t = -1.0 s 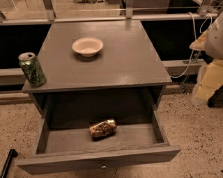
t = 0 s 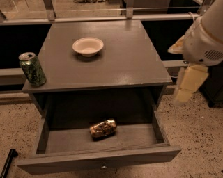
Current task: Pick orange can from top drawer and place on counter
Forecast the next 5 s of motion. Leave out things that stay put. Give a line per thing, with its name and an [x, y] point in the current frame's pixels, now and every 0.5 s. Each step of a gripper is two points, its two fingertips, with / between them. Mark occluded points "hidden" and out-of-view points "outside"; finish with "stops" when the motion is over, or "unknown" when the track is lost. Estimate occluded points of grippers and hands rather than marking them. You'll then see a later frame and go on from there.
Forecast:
orange can: [103, 128] [104, 129] [103, 129] [103, 129] [103, 130] [104, 130] [104, 130] [103, 131] [103, 133] [103, 126] [112, 109]
robot gripper: [168, 51]/[176, 104] [139, 67]/[151, 121] [124, 84]/[142, 138] [115, 98]/[130, 138] [106, 113]/[118, 139] [103, 114]/[114, 139] [101, 116]/[111, 139] [102, 122]/[108, 140] [103, 127]/[108, 140] [102, 119]/[107, 133] [110, 102]/[115, 119]

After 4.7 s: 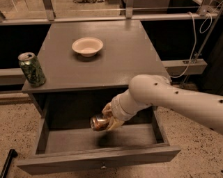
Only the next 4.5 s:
orange can: [104, 121] [116, 103] [133, 80] [135, 69] [124, 64] [112, 63] [113, 62] [113, 63] stops
robot gripper: [102, 114]/[107, 130] [114, 95]/[119, 114] [131, 70]/[137, 90] [133, 61]/[140, 78] [122, 57]/[129, 71] [110, 56]/[117, 69] [110, 55]/[118, 68] [107, 51]/[119, 70] [104, 43]/[125, 75] [109, 39]/[131, 71]

